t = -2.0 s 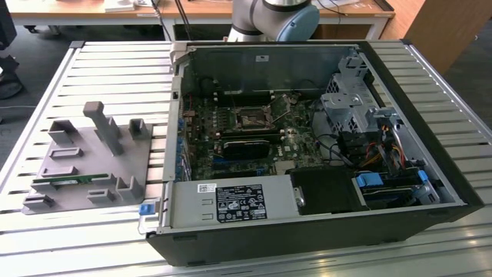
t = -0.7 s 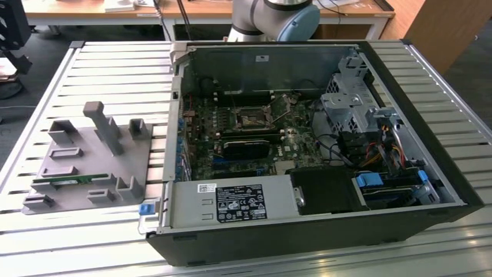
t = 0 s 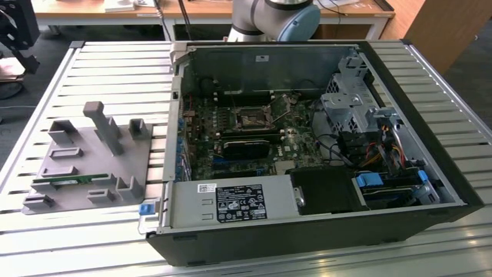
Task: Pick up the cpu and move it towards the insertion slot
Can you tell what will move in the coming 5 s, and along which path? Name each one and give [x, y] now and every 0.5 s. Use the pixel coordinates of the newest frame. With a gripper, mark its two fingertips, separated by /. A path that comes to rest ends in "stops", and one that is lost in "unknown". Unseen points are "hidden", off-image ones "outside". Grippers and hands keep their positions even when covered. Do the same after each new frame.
square metallic CPU chip: [10, 69] [14, 69] [18, 69] [23, 69] [28, 69] [34, 68] [40, 68] [46, 68] [53, 68] [59, 68] [66, 68]
gripper: [35, 69]/[0, 70] [40, 69]/[6, 70] [45, 69]/[11, 70] [50, 69]/[16, 70] [55, 69]/[21, 70] [60, 69]/[26, 70] [66, 68]/[32, 70] [71, 68]/[38, 70] [77, 68]/[44, 70] [84, 68]/[51, 69] [91, 68]/[58, 69]

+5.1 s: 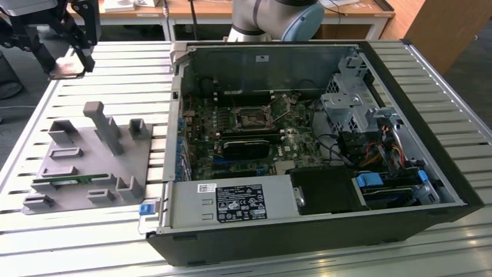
square metallic CPU chip: [68, 68] [74, 68] [80, 67] [86, 67] [91, 67] [96, 67] [102, 66] [108, 66] [114, 66] [121, 65] [126, 65]
gripper: [92, 68]/[59, 69] [98, 68]/[66, 69] [104, 67]/[71, 69] [109, 67]/[77, 69] [114, 67]/[82, 68] [119, 67]/[88, 68] [125, 67]/[93, 68] [130, 66]/[99, 68] [136, 66]/[104, 68] [141, 66]/[110, 67] [146, 66]/[115, 67]

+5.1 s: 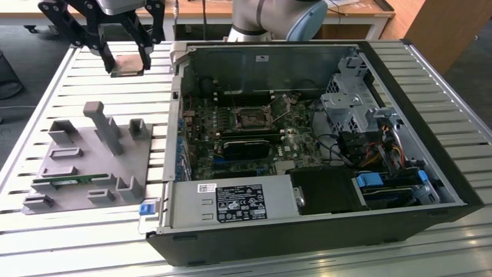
square metallic CPU chip: [128, 65] [133, 64] [138, 64] [144, 64] [149, 64] [153, 63] [159, 62] [164, 62] [168, 61] [172, 59] [177, 58]
gripper: [147, 66]/[116, 67] [152, 65]/[121, 67] [157, 65]/[127, 66] [162, 65]/[132, 66] [167, 65]/[136, 66] [172, 64]/[142, 65] [177, 63]/[147, 65] [182, 63]/[152, 64] [187, 62]/[157, 63] [191, 60]/[161, 62] [194, 59]/[165, 60]

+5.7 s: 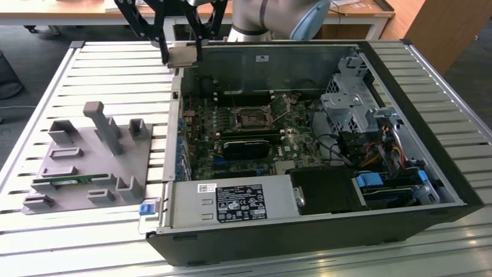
square metallic CPU chip: [182, 56] [187, 55] [191, 53] [195, 52] [198, 50] [202, 49] [206, 48] [210, 46] [214, 44] [218, 43] [222, 42]
gripper: [200, 57]/[171, 59] [204, 56]/[175, 57] [207, 54]/[179, 55] [211, 52]/[182, 54] [214, 51]/[186, 52] [218, 50]/[190, 51] [221, 48]/[194, 49] [225, 47]/[197, 48] [228, 46]/[201, 46] [232, 44]/[206, 45] [236, 43]/[210, 44]

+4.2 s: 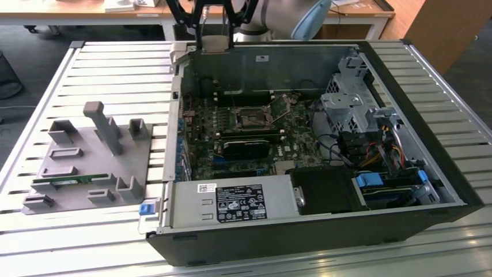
square metallic CPU chip: [215, 44] [220, 43] [224, 41] [228, 40] [232, 39] [236, 38] [239, 36] [242, 35] [246, 33] [250, 32] [254, 30]
gripper: [230, 45]/[203, 46] [234, 44]/[207, 45] [238, 42]/[212, 43] [242, 41]/[216, 42] [246, 40]/[220, 40] [250, 38]/[224, 39] [252, 37]/[227, 38] [256, 36]/[230, 37] [259, 35]/[234, 35] [262, 33]/[238, 34] [266, 31]/[242, 32]

